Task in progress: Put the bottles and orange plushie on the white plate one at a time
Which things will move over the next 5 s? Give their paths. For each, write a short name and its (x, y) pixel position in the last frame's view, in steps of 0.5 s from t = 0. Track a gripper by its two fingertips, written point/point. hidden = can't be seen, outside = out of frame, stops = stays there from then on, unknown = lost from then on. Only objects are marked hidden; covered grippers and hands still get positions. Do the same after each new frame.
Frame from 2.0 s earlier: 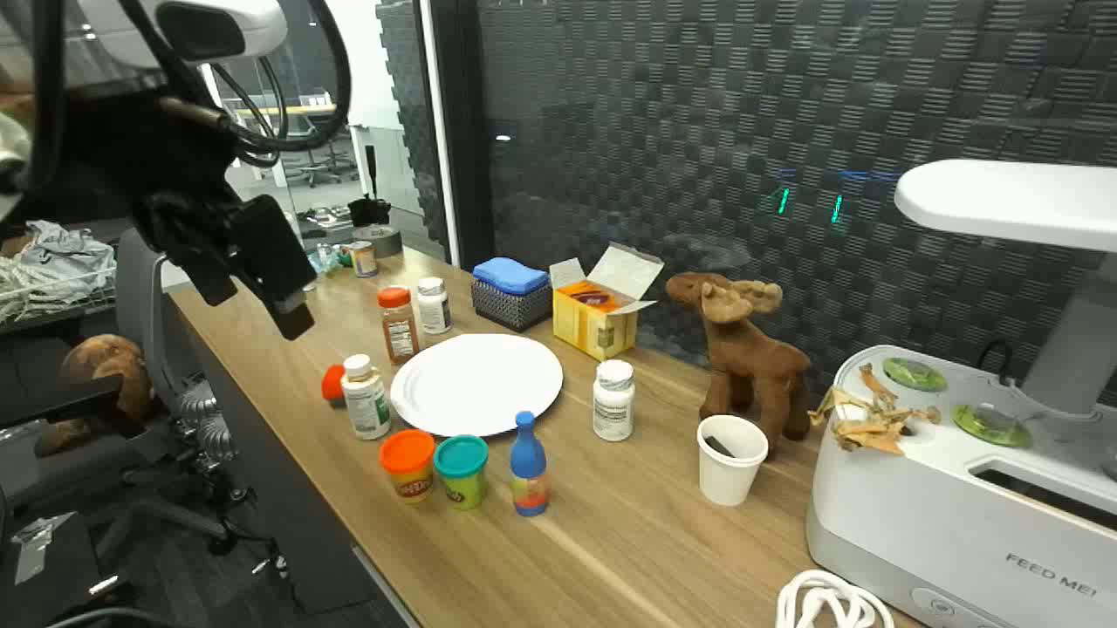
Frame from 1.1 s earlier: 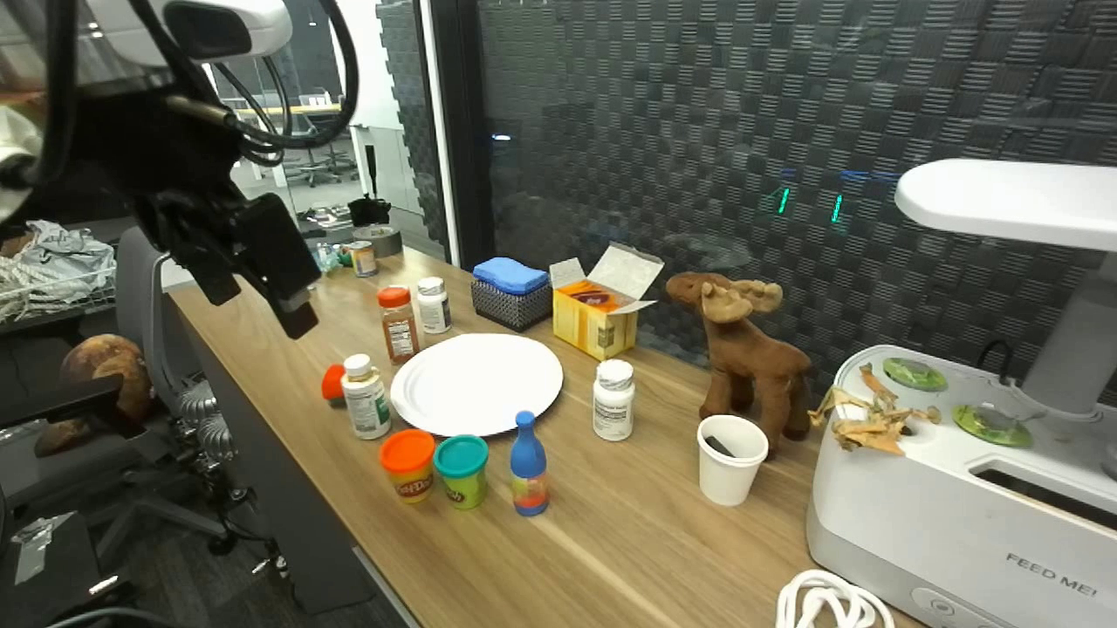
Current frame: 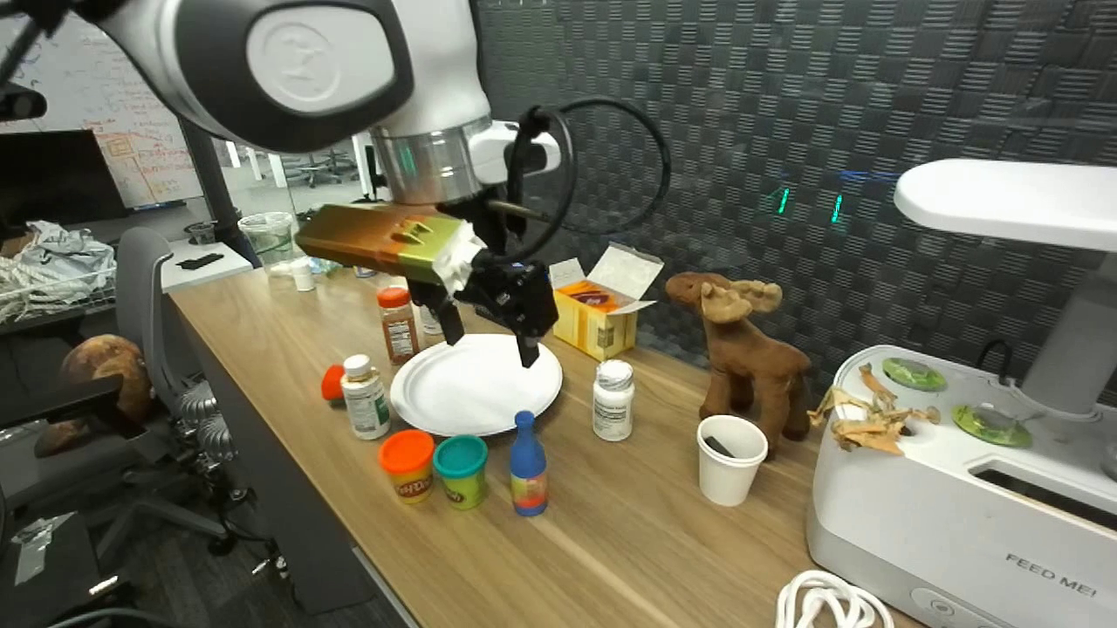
small white pill bottle: (613, 399) (613, 399) (613, 399) (613, 399) (619, 401) (600, 366) (569, 343) (537, 342) (505, 341) stops
gripper: (528, 360)/(457, 342) (602, 358)/(532, 348) (633, 369)/(563, 360) (651, 376)/(587, 367) (640, 388)/(606, 383) (634, 369)/(599, 365) (553, 290)/(522, 291) (493, 310)/(464, 311) (501, 317)/(473, 317) (512, 324)/(484, 324) (526, 316)/(477, 317)

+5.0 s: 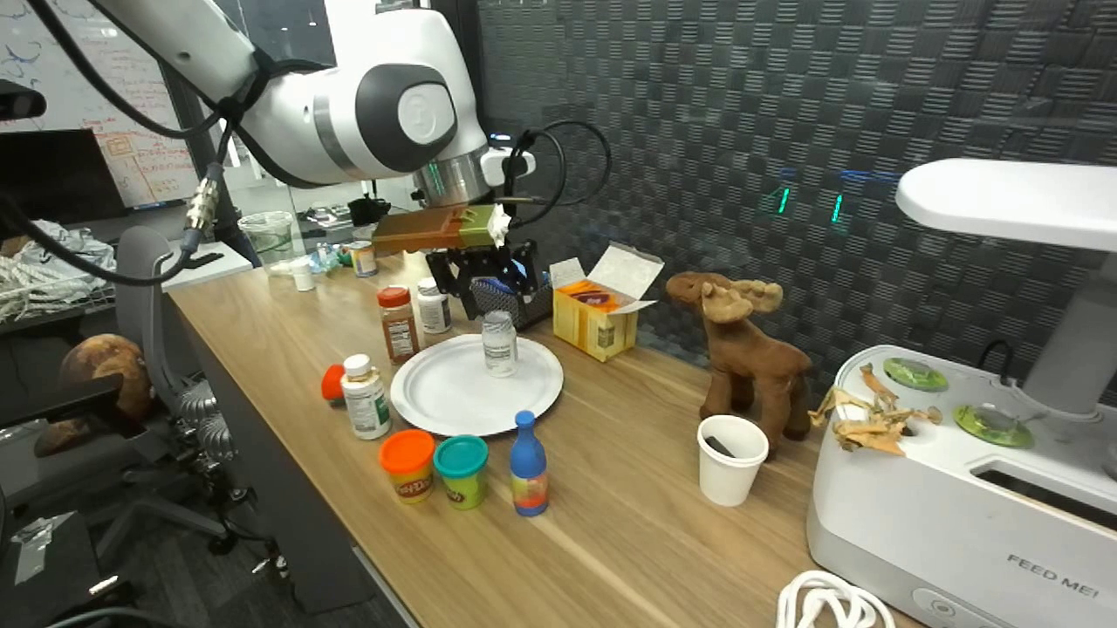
white bottle with purple label: (433, 305) (433, 305) (433, 305) (433, 305) (433, 305) (433, 305) (433, 305) (434, 303) (450, 284) (517, 232) (535, 263)
gripper: (526, 316)/(477, 317) (521, 242)/(462, 249) (451, 236)/(394, 241) (419, 263)/(363, 266) (426, 273)/(373, 276) (444, 272)/(391, 275) (458, 281)/(407, 284) (455, 284)/(424, 286) (462, 265)/(437, 267) (531, 196)/(504, 204) (576, 232)/(547, 238)

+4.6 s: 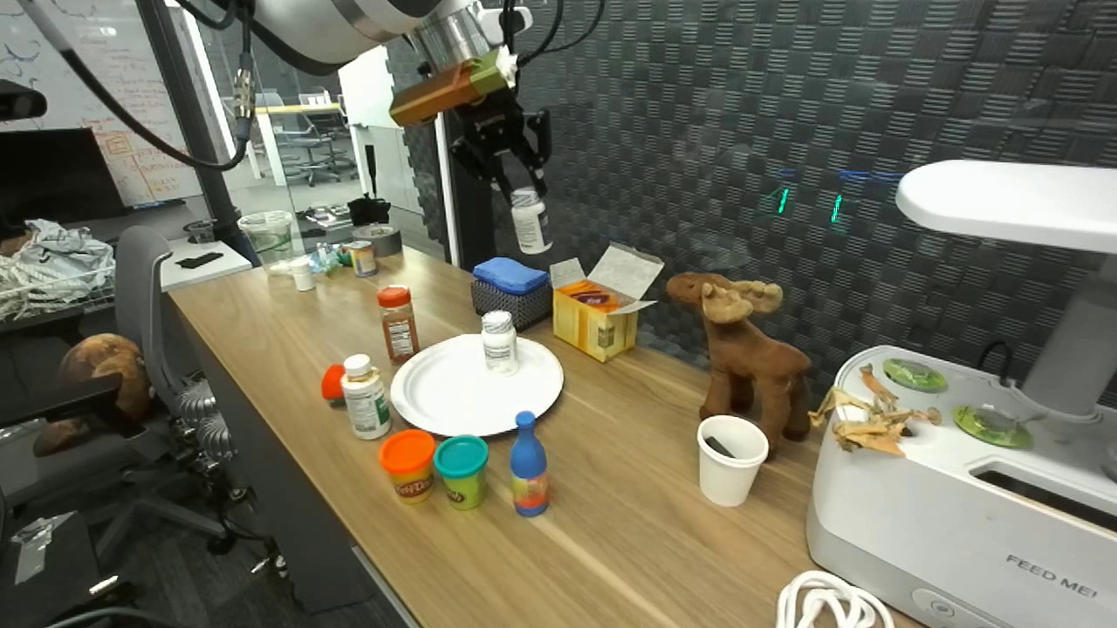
white bottle with purple label: (531, 222) (536, 273) (541, 324) (511, 340) (499, 344) (500, 349) (506, 353) stops
gripper: (544, 194)/(517, 202) (576, 245)/(547, 250) (559, 298)/(530, 299) (528, 318)/(501, 314) (518, 325)/(491, 319) (518, 329)/(491, 325) (523, 331)/(495, 328) (523, 336)/(495, 335) (527, 336)/(498, 336) (541, 317)/(484, 316) (513, 294)/(458, 286)

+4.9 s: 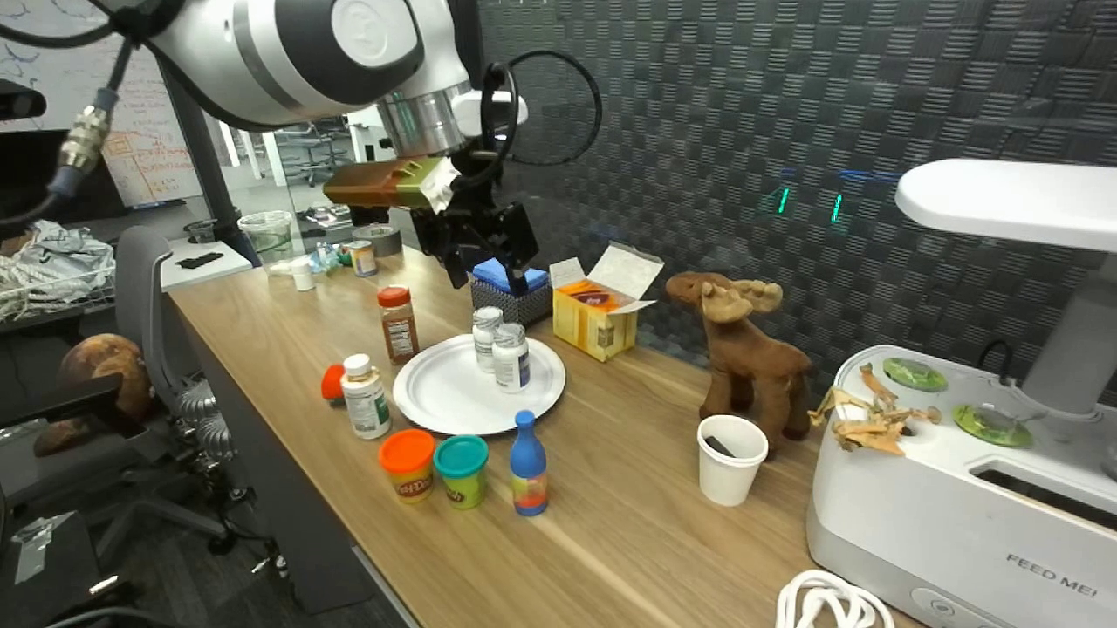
white bottle with green label: (365, 398) (365, 398) (365, 398) (365, 398) (365, 398) (367, 389) (375, 378) (415, 377) (455, 375) (503, 375) (509, 375)
gripper: (520, 293)/(464, 286) (451, 312)/(399, 297) (384, 340)/(337, 314) (367, 367)/(318, 342) (380, 371)/(333, 355) (371, 377)/(353, 371) (374, 353)/(357, 348) (406, 343)/(389, 337) (456, 352)/(438, 347) (505, 356)/(487, 353) (511, 357)/(493, 354)

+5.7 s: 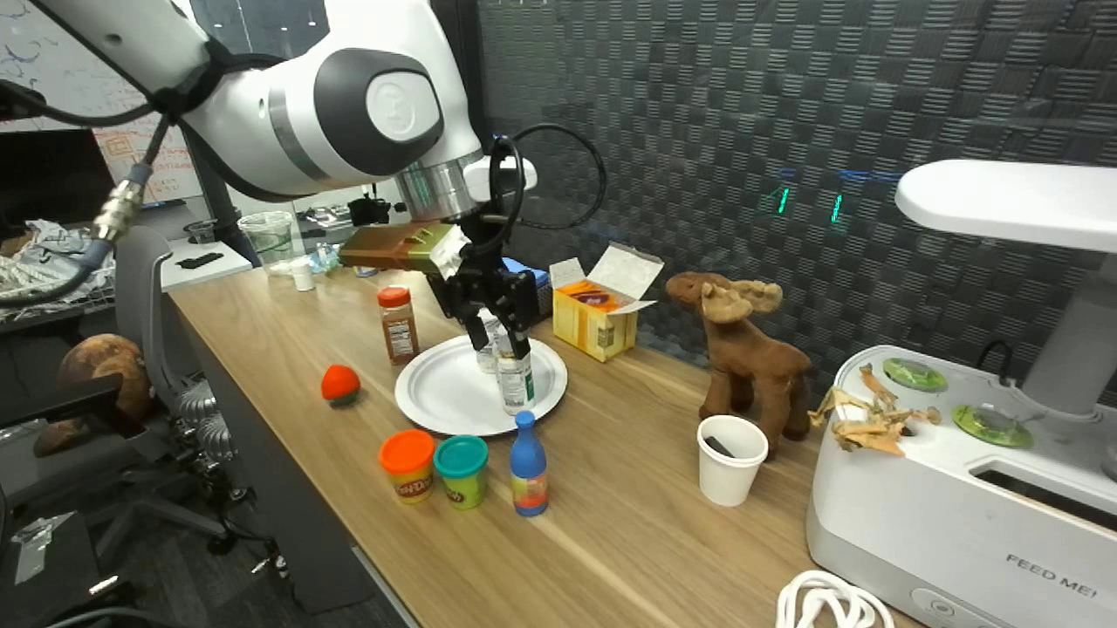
gripper: (521, 354)/(484, 347) (527, 290)/(474, 286) (455, 240)/(405, 240) (424, 293)/(379, 286) (376, 384)/(359, 349) (361, 404)/(348, 362) (366, 412)/(356, 368) (374, 449)/(376, 399) (384, 473)/(391, 419) (405, 484)/(412, 436) (381, 493)/(390, 460)

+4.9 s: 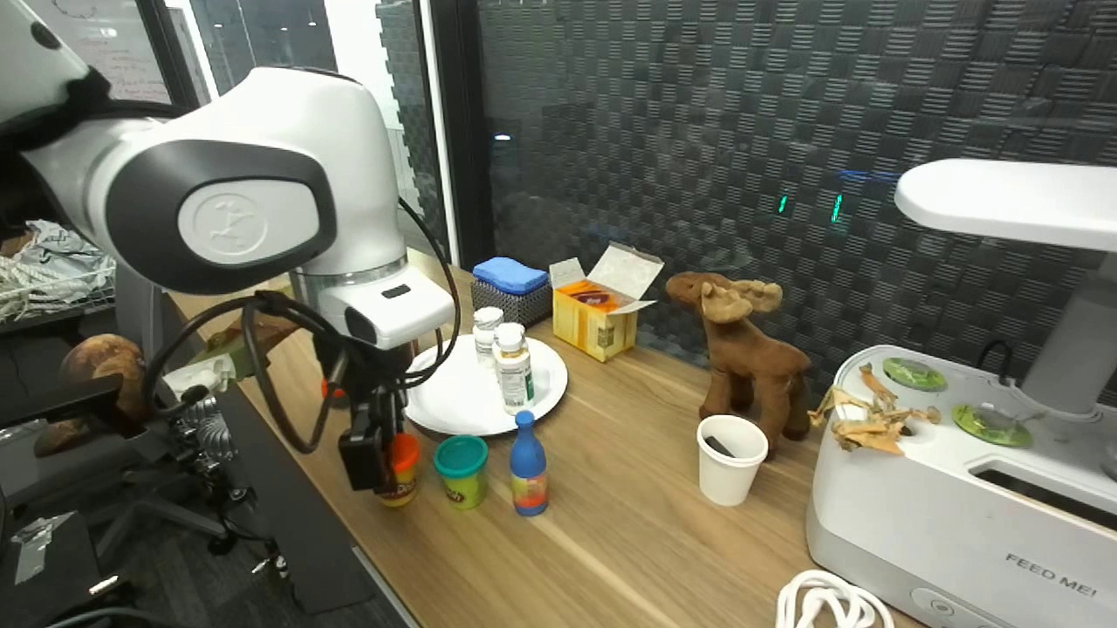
Play-Doh tub with orange lid: (394, 469) (360, 433) (379, 377) (422, 357) (449, 352) (454, 352) stops
gripper: (388, 492)/(395, 459) (353, 458)/(360, 428) (381, 396)/(378, 376) (426, 369)/(418, 355) (453, 361)/(444, 350) (457, 361)/(447, 349) (464, 359)/(448, 336) (458, 358)/(446, 330) (444, 368)/(439, 332) (426, 463)/(439, 408) (443, 493)/(461, 427)

